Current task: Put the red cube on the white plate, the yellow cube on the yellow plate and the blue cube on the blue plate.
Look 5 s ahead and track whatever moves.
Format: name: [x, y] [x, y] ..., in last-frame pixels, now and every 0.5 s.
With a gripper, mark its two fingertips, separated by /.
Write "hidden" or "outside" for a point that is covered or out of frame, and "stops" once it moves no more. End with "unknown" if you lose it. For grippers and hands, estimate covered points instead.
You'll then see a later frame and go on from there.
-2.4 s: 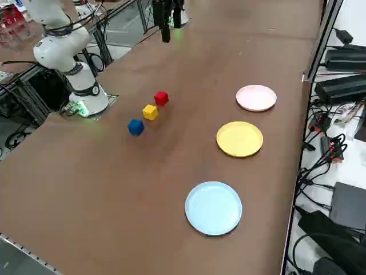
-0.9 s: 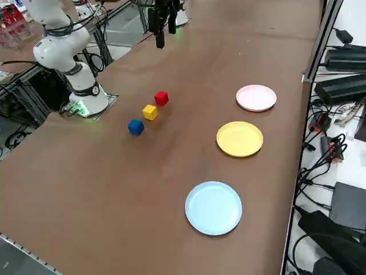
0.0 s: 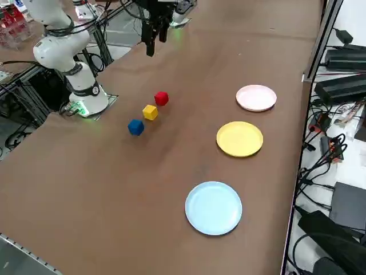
red cube: [161, 99] [161, 99] [161, 99] [161, 99] [161, 99] [161, 99] [161, 99] [164, 97] [173, 94] [197, 90] [221, 86]
gripper: [150, 55]/[162, 41] [141, 66]/[154, 54] [140, 81]/[150, 69] [145, 91]/[154, 80] [156, 97]/[163, 87] [158, 103]/[166, 94] [156, 104]/[164, 95] [157, 103]/[163, 96] [167, 97]/[173, 89] [192, 80]/[198, 72] [221, 84]/[226, 76]

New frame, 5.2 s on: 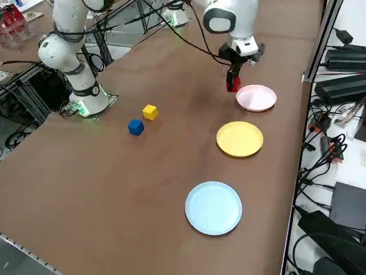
red cube: [233, 84] [241, 88] [248, 91] [252, 93] stops
gripper: [230, 89]/[235, 81] [247, 91]/[251, 82] [250, 98]/[254, 89] [249, 98]/[254, 88] [251, 95]/[256, 83] [237, 78]/[244, 66] [208, 72]/[218, 60] [174, 72]/[186, 60] [156, 83]/[168, 71] [149, 97]/[160, 86] [145, 107]/[155, 96]

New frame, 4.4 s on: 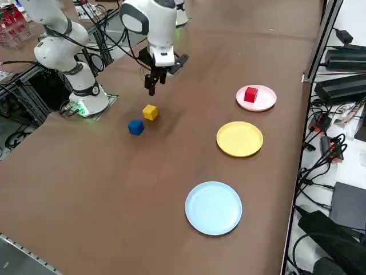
yellow cube: [150, 112] [150, 112] [150, 112] [150, 112] [150, 112] [159, 109] [168, 107] [189, 111] [211, 115] [229, 125] [237, 130]
gripper: [151, 95]/[162, 83] [145, 105]/[155, 94] [146, 113]/[156, 102] [147, 117]/[157, 106] [145, 118]/[155, 107] [147, 118]/[154, 110] [162, 113]/[170, 104] [185, 105]/[193, 95] [208, 121]/[214, 111] [228, 134]/[234, 123] [233, 140]/[238, 129]

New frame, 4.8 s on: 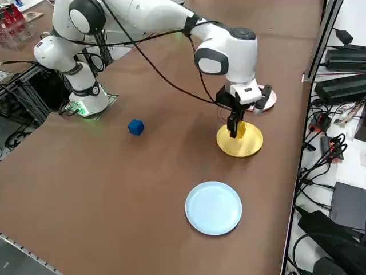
gripper: [234, 136]/[239, 125] [232, 140]/[238, 130] [234, 141]/[241, 127] [234, 137]/[241, 122] [217, 111]/[226, 97] [181, 95]/[192, 82] [156, 102]/[168, 90] [137, 111]/[150, 100] [134, 122]/[145, 110] [133, 126]/[144, 114] [130, 130]/[141, 117]

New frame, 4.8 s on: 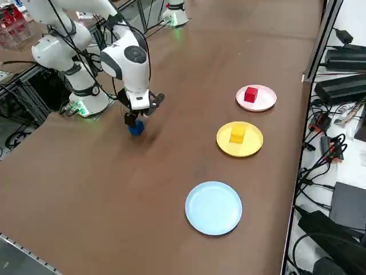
blue cube: [136, 127] [136, 127] [136, 127] [136, 128] [136, 128] [148, 126] [162, 138] [179, 166] [196, 193] [203, 202] [207, 206]
gripper: [133, 128]/[143, 116] [129, 132]/[140, 119] [130, 133]/[140, 121] [130, 134]/[140, 122] [132, 134]/[139, 124] [141, 134]/[149, 124] [157, 133]/[166, 121] [179, 161]/[188, 147] [186, 207]/[198, 191] [195, 210]/[207, 195] [198, 215]/[211, 200]

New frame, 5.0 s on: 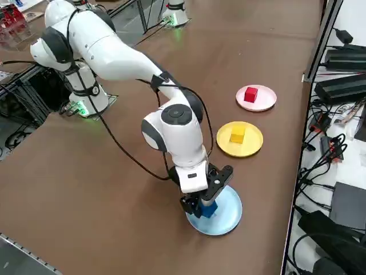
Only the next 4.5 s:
gripper: [198, 215]/[211, 200] [200, 215]/[216, 195] [195, 195]/[212, 175] [195, 157]/[210, 138] [195, 117]/[211, 98] [183, 63]/[198, 47] [176, 55]/[189, 41] [174, 51]/[186, 39] [167, 45]/[179, 32] [169, 46]/[181, 33]

